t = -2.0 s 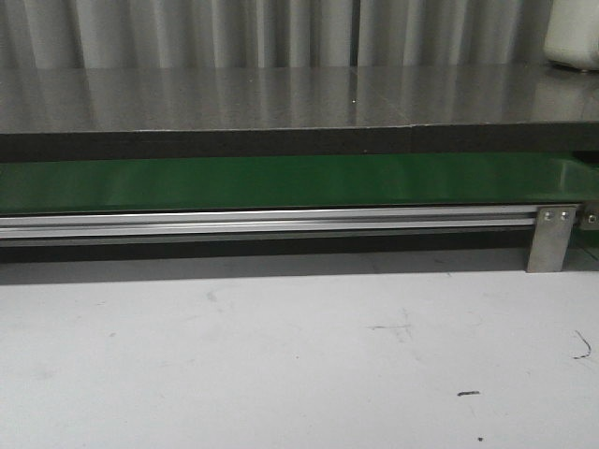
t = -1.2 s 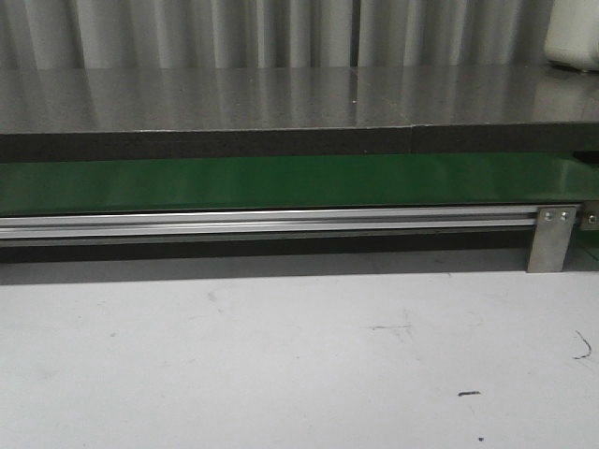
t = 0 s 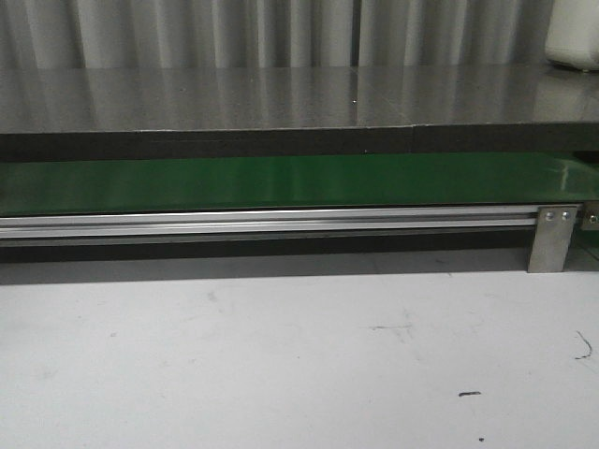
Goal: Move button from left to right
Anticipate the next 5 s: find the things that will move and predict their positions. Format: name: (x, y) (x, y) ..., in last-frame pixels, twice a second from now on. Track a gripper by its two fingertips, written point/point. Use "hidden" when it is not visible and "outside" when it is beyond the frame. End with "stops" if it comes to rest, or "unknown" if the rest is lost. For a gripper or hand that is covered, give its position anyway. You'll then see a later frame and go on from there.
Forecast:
black push button with orange cap: hidden hidden (4, 166) (16, 173) (47, 175) (90, 174) (134, 173) (178, 172) (222, 171) (265, 170) (309, 168)

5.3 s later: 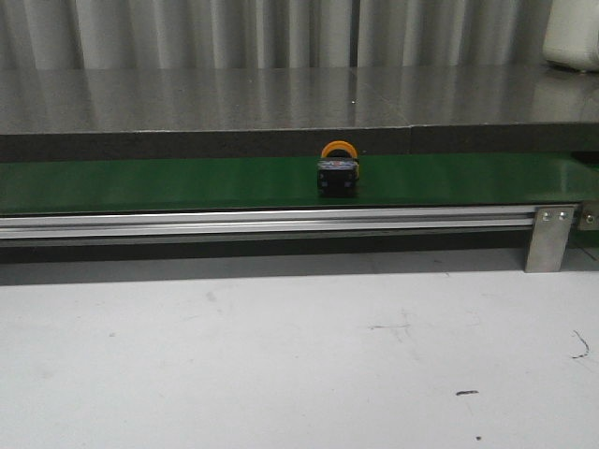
black push button with orange cap: (338, 167) (380, 167) (421, 166) (461, 164) (504, 145) (547, 125) hidden hidden hidden hidden hidden
black robot gripper: outside (563, 79)/(597, 84) (515, 103)/(568, 108) (442, 141)/(519, 145) (479, 135)/(545, 138) (516, 128)/(570, 132) outside outside outside outside outside

